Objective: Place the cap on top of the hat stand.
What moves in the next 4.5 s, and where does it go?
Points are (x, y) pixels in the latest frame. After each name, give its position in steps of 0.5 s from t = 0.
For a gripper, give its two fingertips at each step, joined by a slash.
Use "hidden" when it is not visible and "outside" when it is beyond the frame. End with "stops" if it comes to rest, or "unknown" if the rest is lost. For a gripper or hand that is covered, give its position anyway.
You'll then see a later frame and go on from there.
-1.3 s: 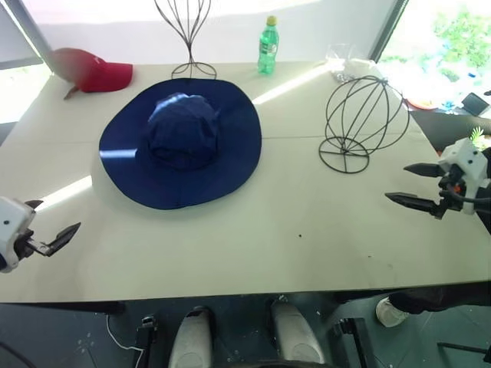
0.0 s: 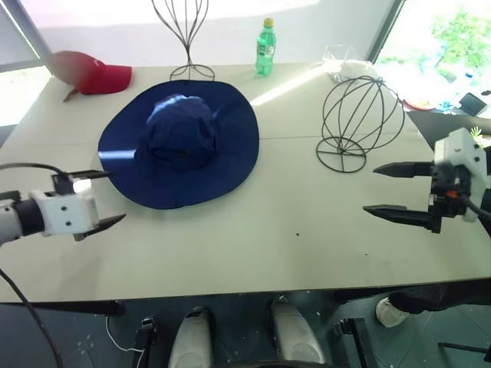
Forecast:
navy wide-brimmed hat: (180, 143) (186, 143) (198, 138) (213, 125) (262, 84) (338, 51) (388, 88) (397, 120) (392, 130) (390, 139)
left gripper: (112, 173)/(127, 215) (157, 181)/(156, 215) (181, 164)/(180, 179) (191, 148)/(191, 153) (237, 98)/(239, 102) (338, 51)/(340, 55) (364, 91)/(364, 96) (346, 133)/(346, 137) (341, 144)/(341, 148) (339, 150)/(339, 154)
right gripper: (373, 171)/(363, 208) (377, 179)/(364, 218) (379, 178)/(363, 218) (390, 170)/(369, 207) (439, 154)/(404, 188) (468, 169)/(451, 190) (471, 182)/(475, 198) (473, 182)/(478, 202) (474, 184)/(477, 206) outside

